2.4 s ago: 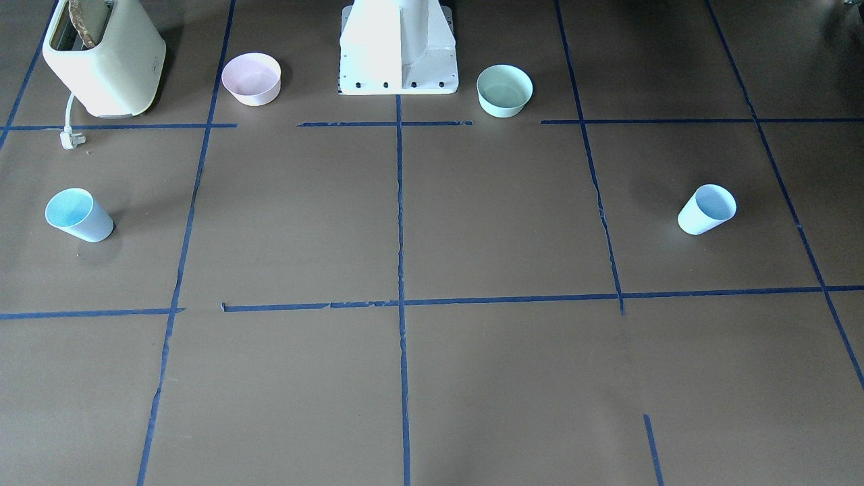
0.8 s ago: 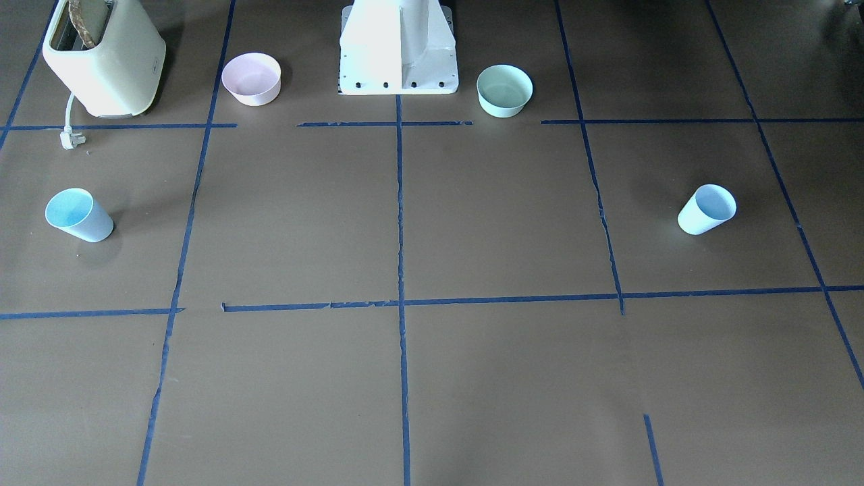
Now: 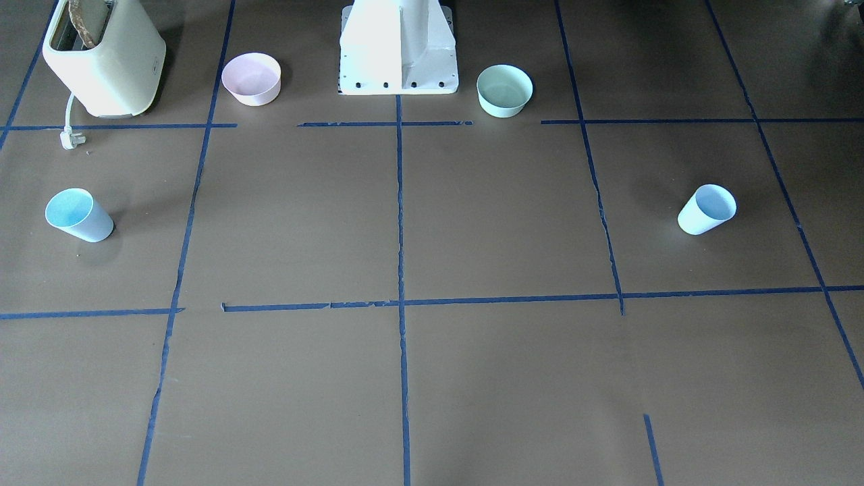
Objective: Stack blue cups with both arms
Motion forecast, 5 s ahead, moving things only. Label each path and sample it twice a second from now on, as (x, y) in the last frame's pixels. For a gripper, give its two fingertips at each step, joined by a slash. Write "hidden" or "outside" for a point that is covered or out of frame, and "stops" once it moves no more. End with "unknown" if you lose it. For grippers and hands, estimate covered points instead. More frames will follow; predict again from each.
light blue cup: (706, 209) (706, 209) (706, 209) (706, 209) (706, 209) (706, 209) (706, 209) (704, 208) (702, 206) (647, 204) (546, 202)
robot's left gripper: outside (852, 191)/(803, 188) (786, 195)/(743, 193) (772, 197)/(729, 195) (764, 199)/(722, 197) (756, 203)/(713, 201) (753, 212)/(712, 209) (744, 213)/(708, 211) (723, 213)/(719, 213) (705, 194)/(704, 194) (610, 180)/(608, 180)

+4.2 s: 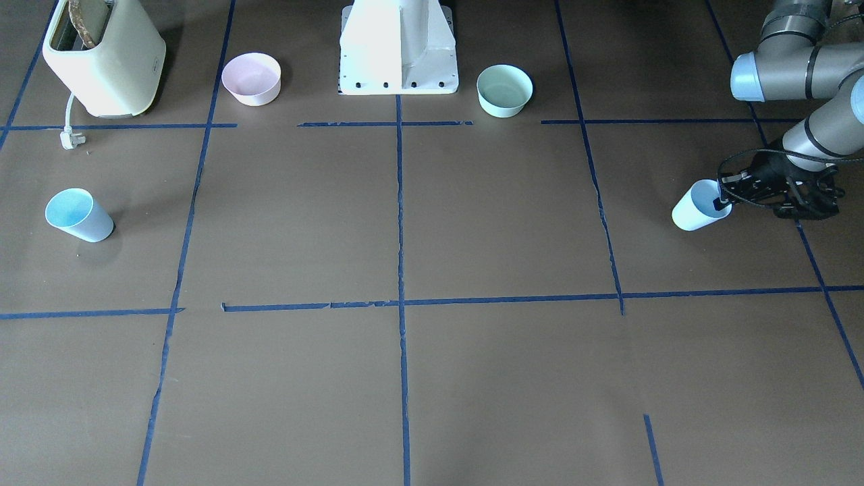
light blue cup: (701, 205) (600, 203) (499, 201) (429, 202) (397, 206) stops
robot's left gripper: (717, 208)/(716, 208) (681, 186)/(679, 186) (536, 180)/(534, 180) (431, 205)/(430, 205) (416, 203)/(415, 203) (418, 202)/(415, 202) (437, 198)/(401, 205) (468, 157)/(421, 161) (523, 120)/(471, 125) (596, 110)/(540, 113) (646, 112)/(588, 114)
robot's right gripper: outside outside outside outside outside outside outside outside outside (1, 210)/outside (45, 209)/outside

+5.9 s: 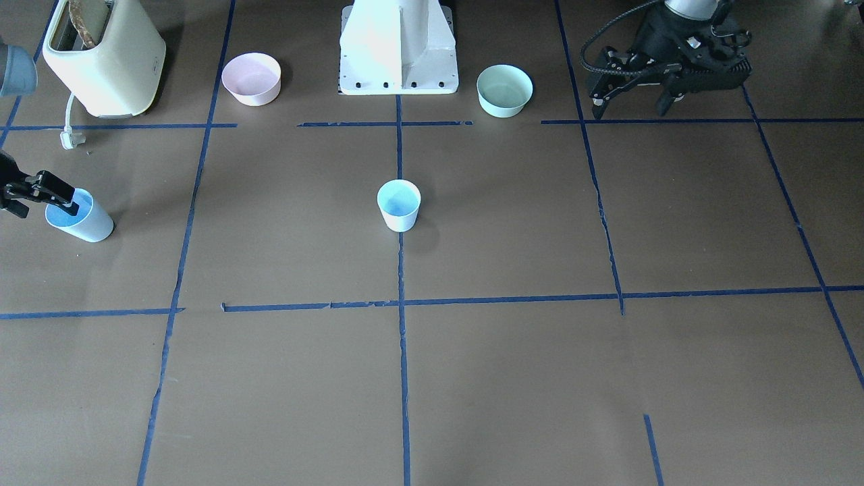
light blue cup: (80, 215) (83, 209) (86, 203) (105, 201) (165, 197) (273, 179) (334, 171) (368, 169) (398, 169) (398, 182) (397, 195)
robot's left gripper: (654, 113)/(596, 115) (654, 112)/(596, 114) (654, 111)/(596, 114) (665, 114)/(607, 116) (725, 128)/(665, 127) (820, 163)/(756, 158) outside/(828, 178) outside/(859, 191) outside stops
robot's right gripper: (78, 212)/(31, 215) (74, 216)/(49, 218) (68, 213)/(66, 213) (83, 201)/(81, 201) (146, 206)/(144, 206) (257, 188)/(255, 188) (339, 160)/(337, 160) (376, 160)/(375, 160) (380, 168)/(378, 168) (377, 176)/(375, 176) (388, 176)/(367, 176)

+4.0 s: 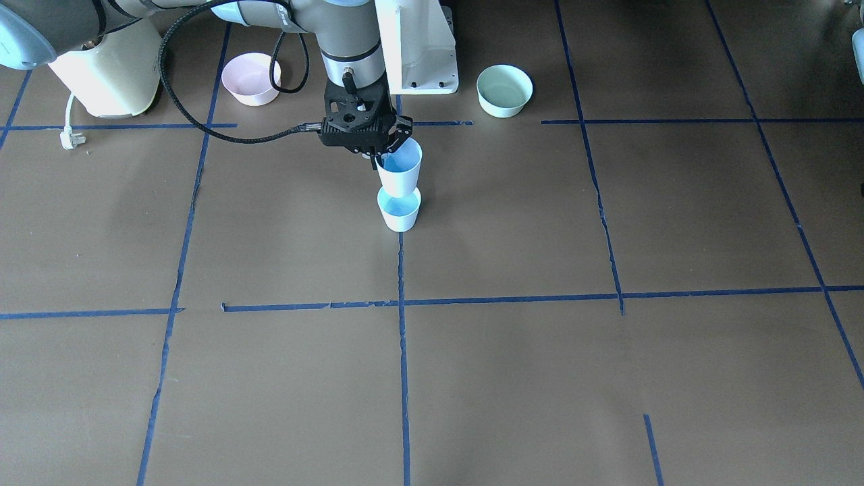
light blue cup: (398, 167) (398, 181) (397, 194) (397, 201) stops
robot's right gripper: (380, 167)/(378, 167) (377, 176)/(375, 176) (386, 176)/(369, 176) (400, 172)/(348, 172) (338, 170)/(282, 172) (237, 183)/(177, 188) (70, 198)/(4, 209) outside outside outside outside

